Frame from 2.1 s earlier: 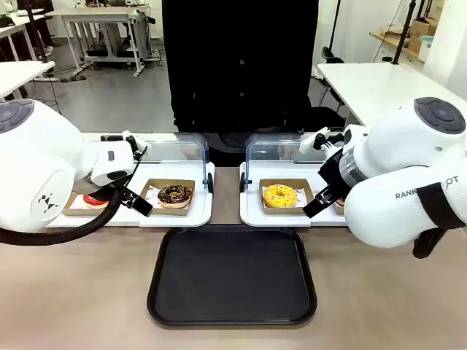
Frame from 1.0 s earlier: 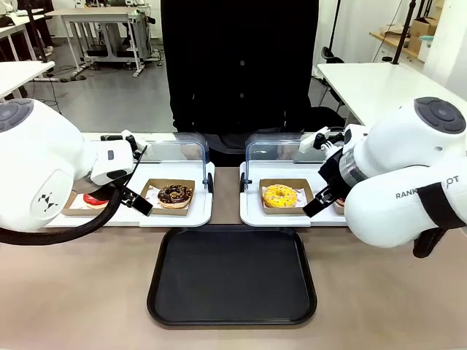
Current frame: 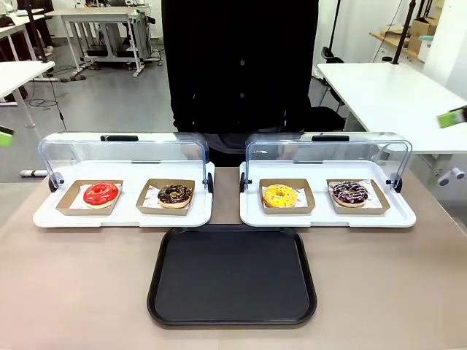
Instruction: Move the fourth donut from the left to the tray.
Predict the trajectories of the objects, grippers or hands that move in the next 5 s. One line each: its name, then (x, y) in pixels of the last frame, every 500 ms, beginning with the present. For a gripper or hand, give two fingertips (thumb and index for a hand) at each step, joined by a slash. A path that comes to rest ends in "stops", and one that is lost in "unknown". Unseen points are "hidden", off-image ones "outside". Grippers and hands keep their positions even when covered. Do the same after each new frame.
robot's left gripper: (16, 146)/(18, 138) outside outside/(7, 133) stops
robot's right gripper: (448, 119)/(436, 123) outside outside outside stops

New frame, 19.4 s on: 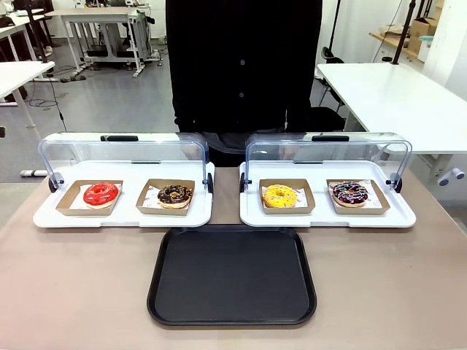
hand on the left: (200, 155)/(196, 160) (200, 155)/(196, 160) (200, 155)/(196, 160) (200, 155)/(196, 160) (200, 155)/(196, 160) (198, 155)/(193, 160) (189, 155)/(184, 160) (173, 155)/(168, 161) (170, 155)/(164, 161) (183, 155)/(178, 160) (196, 155)/(191, 160)
hand on the right: (281, 155)/(286, 160) (281, 155)/(286, 160) (281, 155)/(286, 160) (280, 155)/(286, 160) (305, 128)/(305, 140) (354, 96)/(353, 116) (356, 112)/(359, 132) (356, 120)/(361, 139) stops
robot's right gripper: outside outside outside outside outside outside outside outside outside (451, 121)/(453, 130) (412, 149)/(418, 172)

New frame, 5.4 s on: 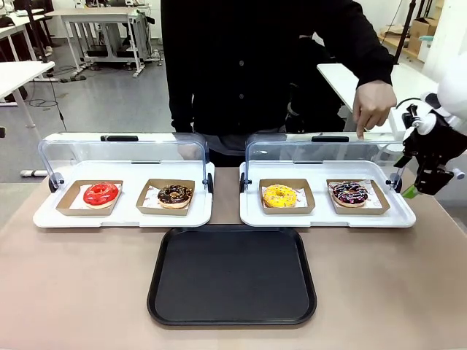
dark sprinkled donut in cardboard box: (356, 197) (356, 197) (356, 197) (356, 197) (356, 197) (356, 197) (354, 196) (352, 195) (350, 191) (348, 187) (346, 183)
hand on the right: (356, 122)/(360, 139) (356, 122)/(360, 139) (356, 122)/(360, 139) (356, 122)/(360, 139) (356, 122)/(360, 139) (356, 122)/(360, 139) (356, 122)/(360, 139) (356, 122)/(360, 139) (335, 131)/(339, 144) (308, 141)/(313, 151) (282, 152)/(287, 158)
robot's right gripper: (398, 168)/(405, 196) (399, 167)/(407, 194) (387, 177)/(395, 207) (381, 184)/(389, 213) (375, 184)/(384, 212) (373, 189)/(381, 216) (373, 205)/(375, 210) (376, 207)/(378, 213) (378, 212)/(378, 212) (378, 208)/(378, 209) (373, 201)/(373, 202)

